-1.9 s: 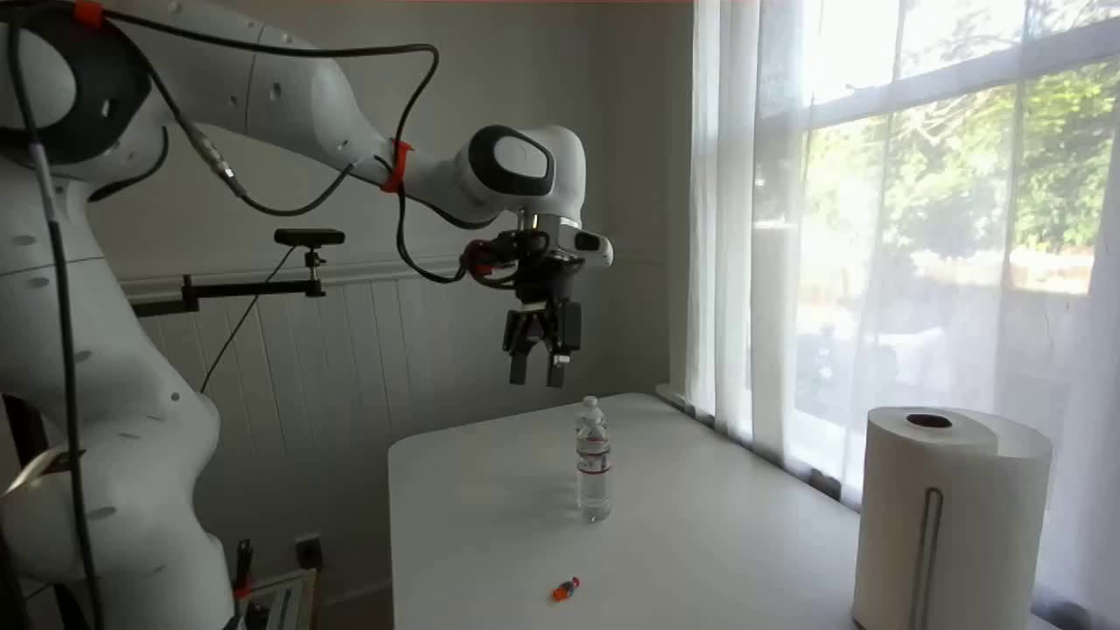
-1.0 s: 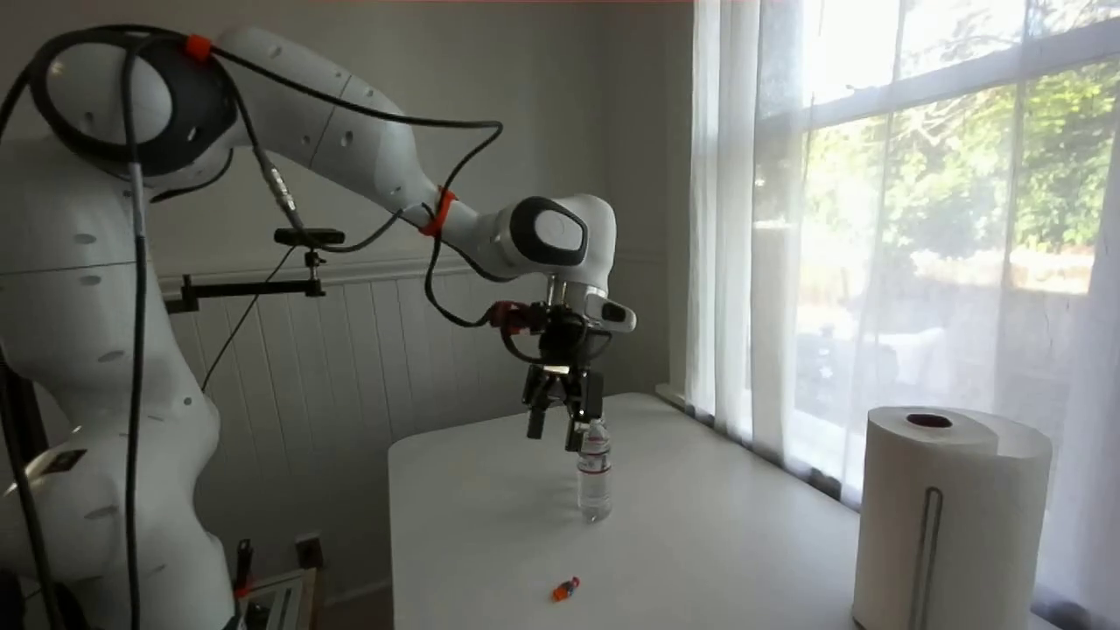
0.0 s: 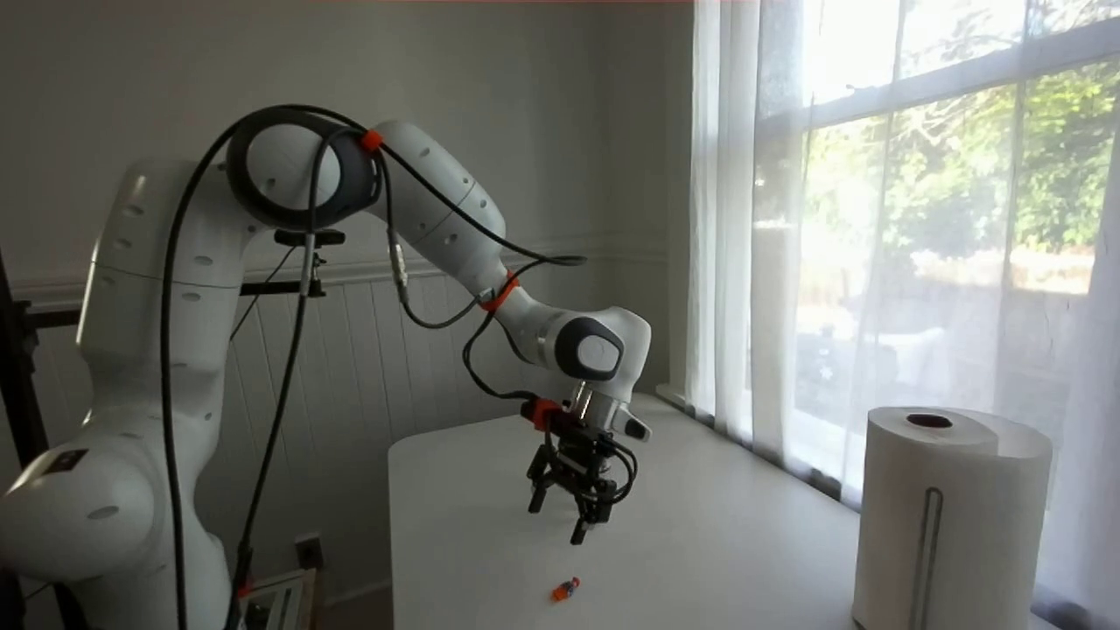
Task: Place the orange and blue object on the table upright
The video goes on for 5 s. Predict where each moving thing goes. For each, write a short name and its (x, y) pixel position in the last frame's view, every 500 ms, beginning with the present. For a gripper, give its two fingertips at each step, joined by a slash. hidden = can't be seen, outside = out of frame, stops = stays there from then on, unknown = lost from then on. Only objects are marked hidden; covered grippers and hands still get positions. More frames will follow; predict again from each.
small orange and blue toy: (565, 590) (565, 590) (565, 590) (565, 590) (565, 590) (568, 587) (573, 583) (578, 579) (596, 561) (622, 553) (642, 558)
gripper: (575, 542)/(536, 514) (585, 566)/(545, 535) (584, 580)/(545, 545) (590, 580)/(554, 548) (589, 587)/(554, 555) (583, 594)/(557, 571) (574, 590)/(568, 585) (577, 587)/(571, 582) (603, 555)/(597, 551) (628, 547)/(622, 543) (653, 554)/(648, 550)

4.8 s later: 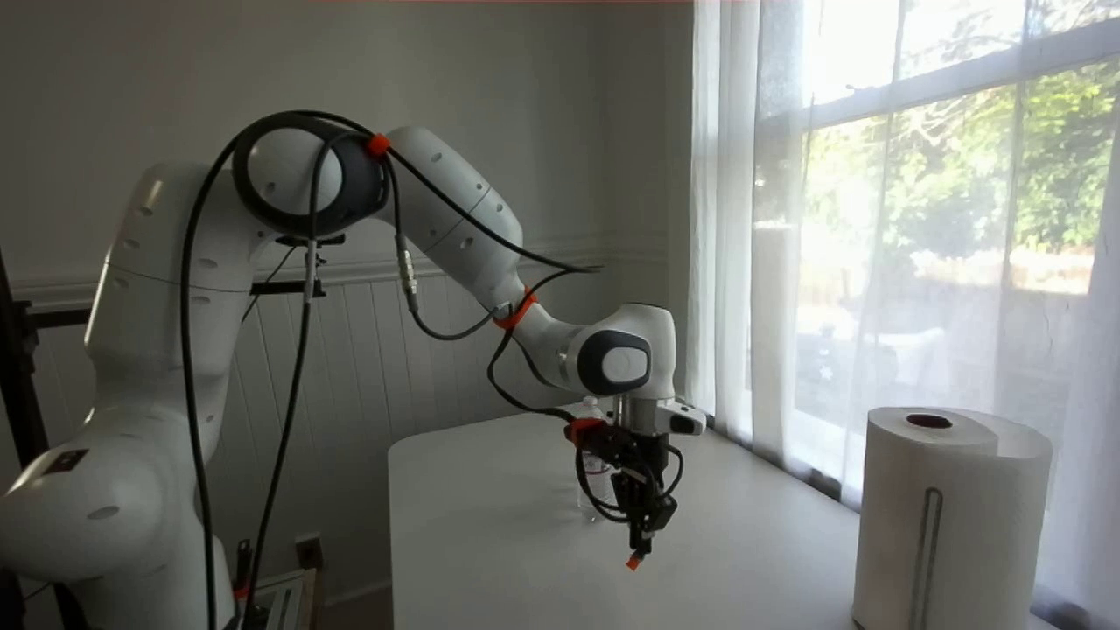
small orange and blue toy: (639, 556) (648, 561) (654, 565) (667, 560) (679, 556) (690, 555) (698, 556) (700, 557) (706, 557) (714, 559) (721, 563)
gripper: (643, 552)/(638, 548) (652, 557)/(648, 553) (656, 559)/(652, 555) (676, 553)/(673, 549) (681, 550)/(679, 546) (688, 552)/(686, 547) (699, 548)/(697, 544) (700, 552)/(698, 548) (703, 552)/(701, 547) (714, 550)/(712, 545) (719, 555)/(717, 550)

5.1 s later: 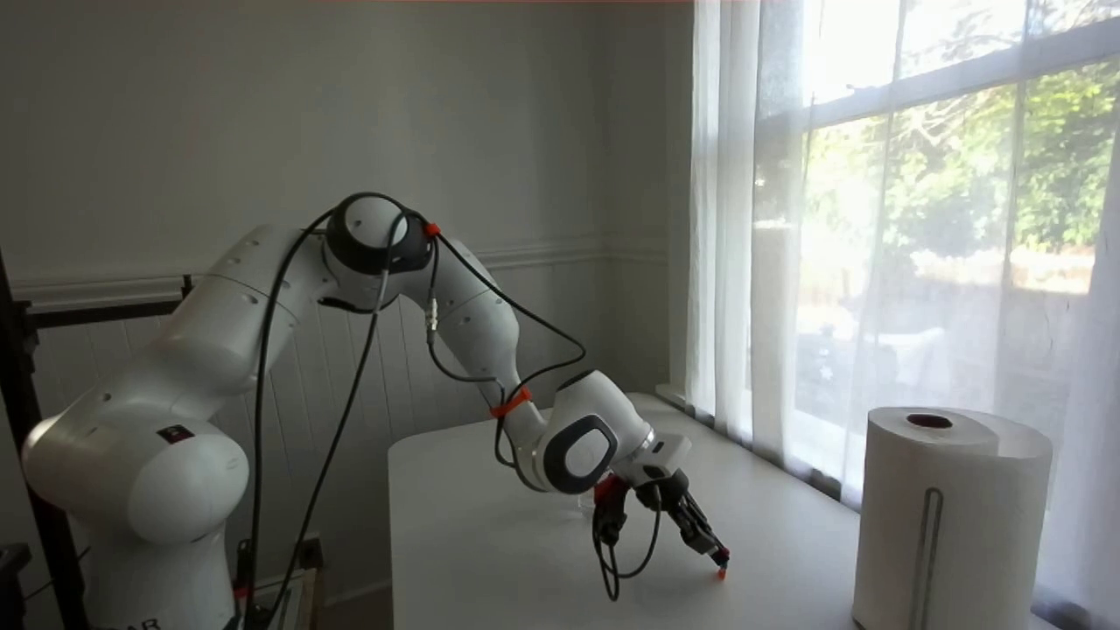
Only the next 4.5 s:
gripper: (720, 556)/(718, 551) (722, 564)/(718, 551) (722, 574)/(711, 542) (738, 553)/(724, 520) (744, 538)/(729, 508) (747, 533)/(729, 509) (738, 525)/(720, 505) (728, 515)/(711, 498) (723, 503)/(705, 486) (718, 505)/(702, 483)

